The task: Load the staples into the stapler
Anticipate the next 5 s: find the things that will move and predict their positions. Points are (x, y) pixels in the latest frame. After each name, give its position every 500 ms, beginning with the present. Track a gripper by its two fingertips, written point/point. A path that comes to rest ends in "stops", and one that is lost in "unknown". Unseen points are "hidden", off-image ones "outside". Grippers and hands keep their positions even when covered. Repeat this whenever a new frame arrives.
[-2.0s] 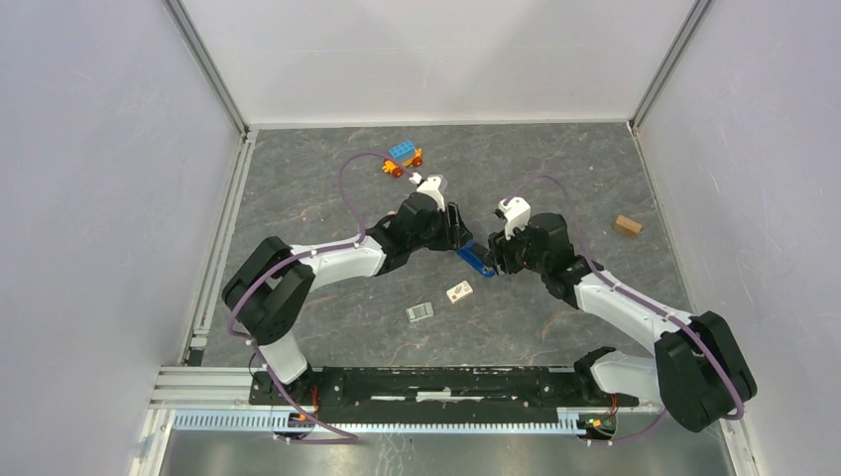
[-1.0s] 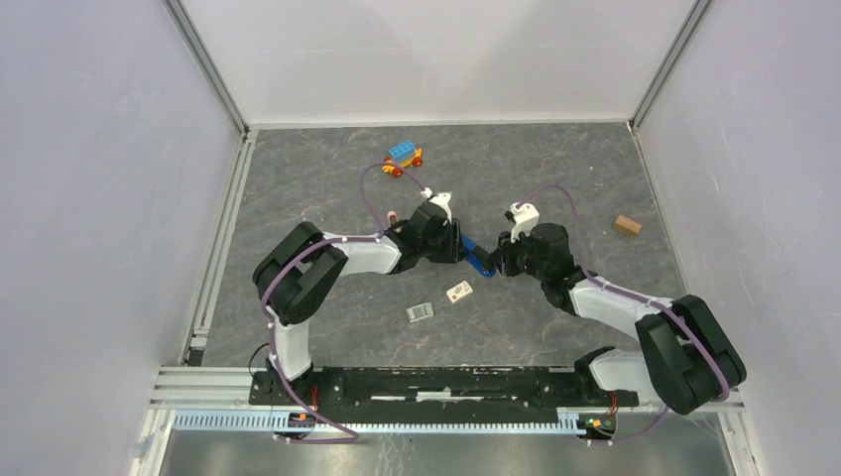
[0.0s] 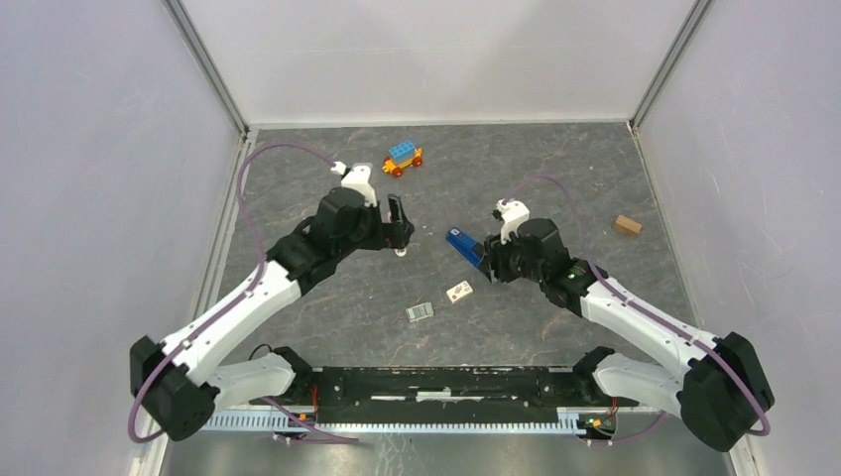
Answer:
robot's left gripper: (376, 226)/(411, 227) (338, 260)/(373, 265) (371, 288)/(380, 289) (392, 321)/(392, 321) (399, 314)/(399, 314) (401, 314)/(401, 314) (403, 314)/(403, 314) (405, 315)/(405, 315) (408, 314)/(408, 314) (408, 314)/(408, 314) (385, 295)/(394, 292)
robot's right gripper: (479, 265)/(493, 259) (437, 298)/(448, 292) (419, 299)/(426, 296) (407, 307)/(416, 302) (403, 314)/(418, 307) (400, 313)/(417, 307) (400, 315)/(417, 310) (398, 315)/(415, 310) (397, 315)/(413, 310) (399, 310)/(413, 305) (412, 300)/(422, 296)

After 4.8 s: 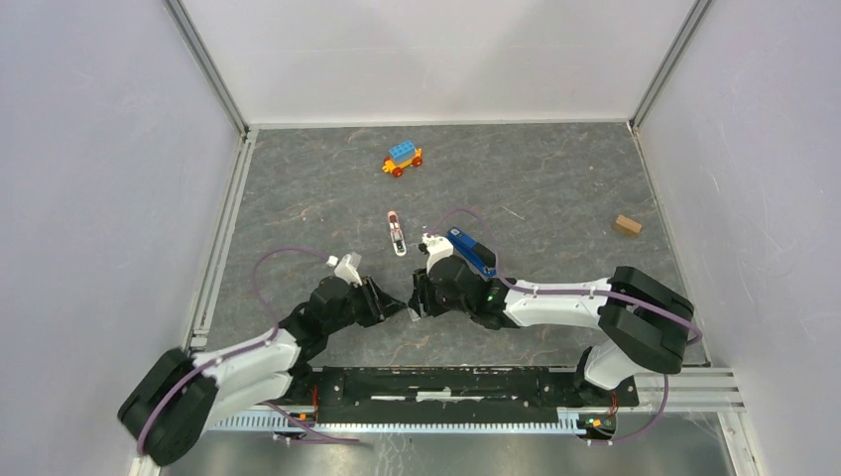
robot's left gripper: (398, 306)/(404, 304) (324, 261)/(345, 256) (310, 265)/(343, 263) stops
robot's right gripper: (410, 303)/(420, 298) (414, 303)/(424, 298) (410, 309)/(418, 304) (413, 311)/(420, 308) (414, 312)/(421, 308) (417, 309)/(420, 307) (415, 301)/(418, 300) (402, 252)/(405, 251) (398, 243)/(401, 242) (397, 236)/(401, 236) (398, 236)/(401, 236)

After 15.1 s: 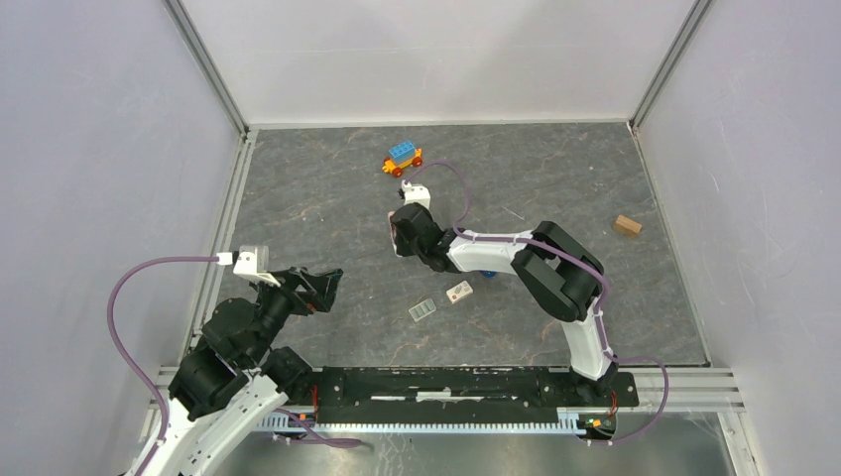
small pink stapler: (397, 233) (397, 233) (397, 233) (397, 233) hidden hidden (409, 251) (409, 269) (400, 268) stops
robot's left gripper: (307, 267)/(339, 267) (307, 267)/(339, 267) (307, 267)/(340, 267) (305, 268)/(337, 267) (305, 268)/(337, 268) (307, 268)/(338, 268) (343, 277)/(371, 275) (360, 288)/(374, 276) (369, 277)/(380, 267) (366, 268)/(376, 258) (376, 264)/(384, 256)
robot's right gripper: (398, 239)/(401, 239) (398, 240)/(402, 239) (395, 240)/(406, 238) (394, 237)/(405, 233) (393, 239)/(404, 235) (398, 244)/(402, 243) (415, 259)/(418, 257) (417, 278)/(420, 275) (407, 277)/(409, 274) (401, 275)/(403, 272) (398, 274)/(400, 271)

